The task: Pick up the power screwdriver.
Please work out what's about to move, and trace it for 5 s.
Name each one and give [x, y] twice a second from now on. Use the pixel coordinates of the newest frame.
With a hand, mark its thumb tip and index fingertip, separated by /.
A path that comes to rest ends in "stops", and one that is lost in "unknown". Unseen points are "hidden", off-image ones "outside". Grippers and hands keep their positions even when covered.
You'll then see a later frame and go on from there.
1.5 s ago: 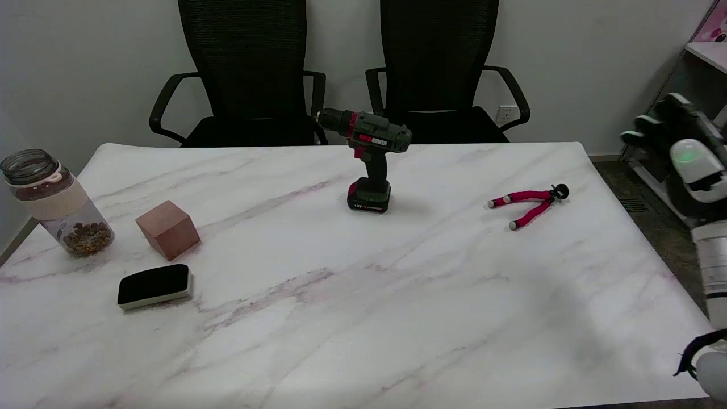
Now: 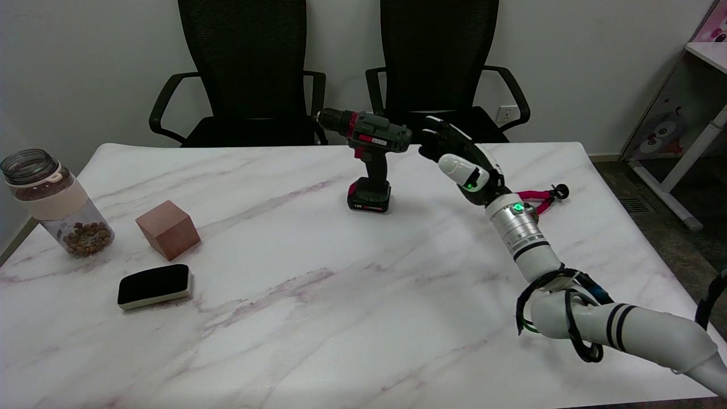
five-fingered robot hand: [442, 160]/[428, 118] [425, 162]/[415, 125] [408, 164]/[401, 131] [390, 163]/[388, 136] [371, 160]/[377, 138] [359, 159]/[366, 142] [355, 156]/[359, 146] [354, 155]/[358, 146] [355, 155]/[360, 149] stops

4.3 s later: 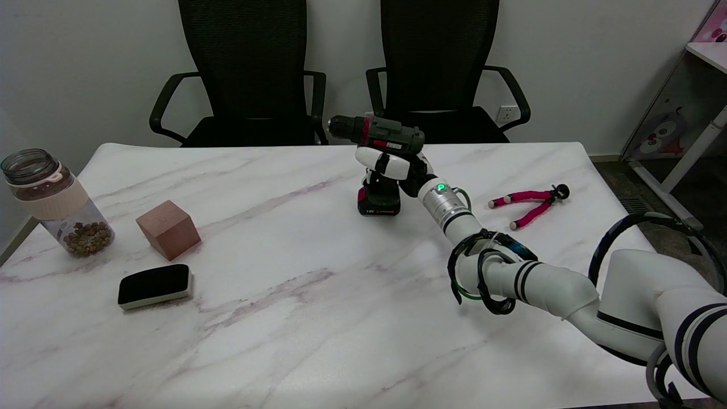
dark green and red power screwdriver: [379, 162] [381, 162] [382, 163] [384, 164] [386, 164] [385, 159] [381, 148] [376, 136] [373, 118] [372, 100] [374, 91]
five-fingered robot hand: [357, 153]/[362, 150] [358, 154]/[363, 150] [359, 155]/[363, 150] [359, 155]/[363, 150] [359, 154]/[363, 150] [357, 150]/[362, 146] [352, 142]/[358, 135] [346, 133]/[354, 125] [343, 117]/[351, 108] [341, 100]/[350, 90] [342, 91]/[351, 81]

